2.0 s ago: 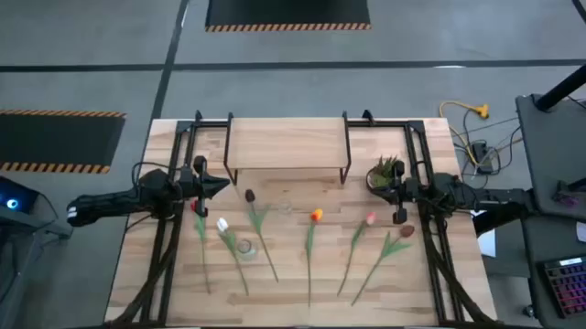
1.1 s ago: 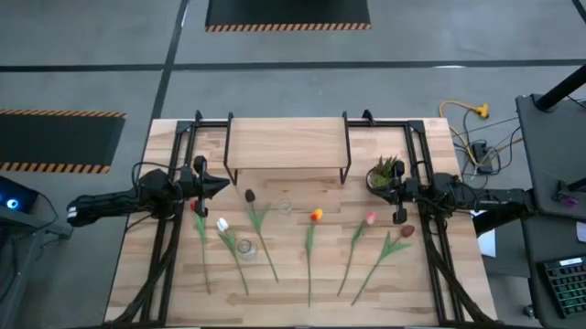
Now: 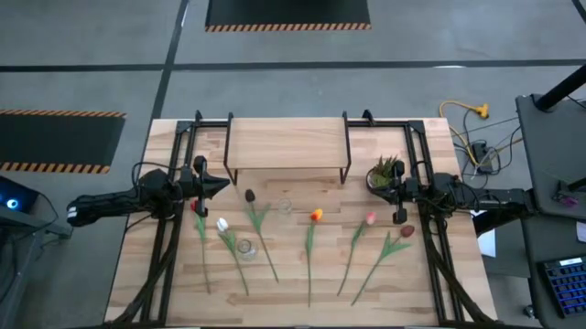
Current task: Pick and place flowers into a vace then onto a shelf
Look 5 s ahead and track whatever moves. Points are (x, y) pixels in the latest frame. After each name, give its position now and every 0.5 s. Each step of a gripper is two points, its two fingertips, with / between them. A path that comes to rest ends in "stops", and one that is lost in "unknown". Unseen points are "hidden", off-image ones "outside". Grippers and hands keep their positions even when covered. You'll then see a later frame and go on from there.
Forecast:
robot's right gripper: (370, 191)/(370, 191) (370, 191)/(370, 191) (370, 191)/(370, 191) (370, 191)/(370, 191) (370, 191)/(370, 191) (370, 191)/(370, 191) (370, 191)/(370, 191) (372, 188)/(372, 188) (381, 179)/(381, 172) (386, 180)/(381, 168) (341, 182)/(346, 176)

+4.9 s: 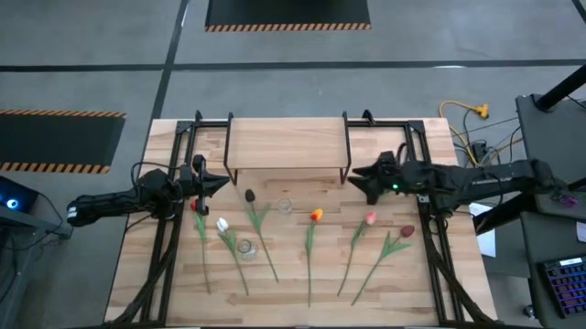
pink tulip: (356, 249) (356, 249) (356, 249) (356, 249) (356, 249) (355, 243) (354, 238) (349, 230) (333, 213) (318, 195) (298, 186)
robot's right gripper: (346, 179)/(350, 172) (337, 208)/(344, 203) (344, 237)/(356, 233) (348, 248)/(359, 246) (349, 247)/(360, 245) (351, 247)/(356, 246) (355, 247)/(355, 247) (345, 230)/(345, 230) (333, 220)/(333, 220) (314, 199)/(314, 198) (293, 190)/(293, 190)

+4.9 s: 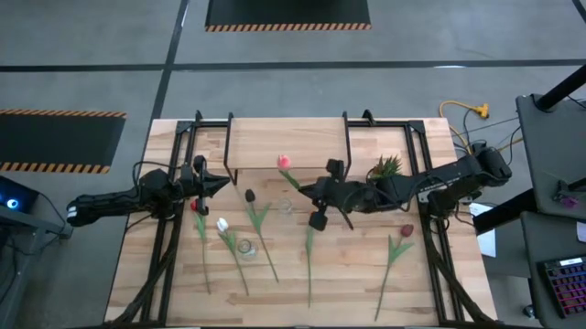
pink tulip: (301, 188) (284, 176) (275, 176) (269, 187) (269, 192) (270, 191) (268, 190) (271, 187) stops
robot's right gripper: (297, 189)/(298, 189) (282, 180)/(282, 180) (273, 181)/(273, 181) (267, 191)/(267, 191) (267, 195)/(268, 195) (268, 195)/(268, 195) (268, 199)/(270, 193) (278, 197)/(282, 186) (301, 207)/(306, 200) (331, 238)/(336, 234) (359, 256)/(364, 253)

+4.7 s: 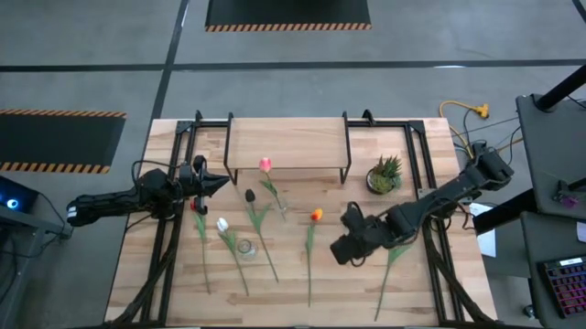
dark burgundy tulip: (393, 261) (393, 261) (393, 261) (393, 261) (394, 260) (394, 260) (394, 260) (395, 260) (390, 255) (381, 247) (372, 238)
robot's right gripper: (337, 248)/(342, 244) (373, 261)/(378, 259) (393, 269)/(402, 267) (388, 271)/(400, 269) (390, 268)/(402, 266) (386, 261)/(397, 259) (386, 259)/(397, 257) (389, 265)/(401, 263) (388, 263)/(400, 261) (390, 264)/(391, 264) (375, 252)/(375, 252)

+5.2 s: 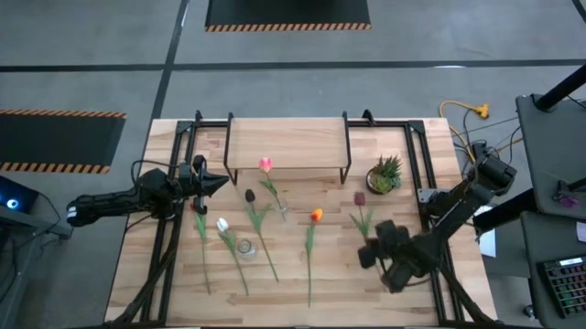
dark burgundy tulip: (368, 235) (338, 216) (313, 195) (296, 175) (292, 170) (288, 175) (282, 184) (279, 188) (275, 187) stops
robot's right gripper: (365, 242)/(365, 242) (344, 229)/(344, 229) (305, 201)/(305, 201) (294, 180)/(294, 180) (286, 179)/(286, 179) (284, 182)/(284, 182) (281, 192)/(281, 192) (278, 196)/(278, 196) (278, 197)/(279, 190) (290, 200)/(294, 188) (307, 226)/(313, 218)

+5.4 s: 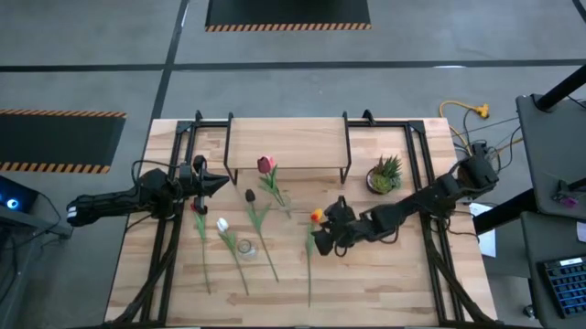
orange-yellow tulip: (310, 249) (310, 249) (309, 249) (310, 248) (318, 241) (325, 234) (292, 226) (265, 198) stops
robot's right gripper: (311, 234)/(318, 227) (304, 247)/(311, 239) (300, 249)/(309, 240) (306, 249)/(314, 240) (313, 244)/(313, 244) (319, 234)/(319, 234) (294, 229)/(294, 229) (263, 192)/(263, 192) (252, 182)/(252, 182) (254, 189)/(254, 188) (262, 195)/(262, 195)

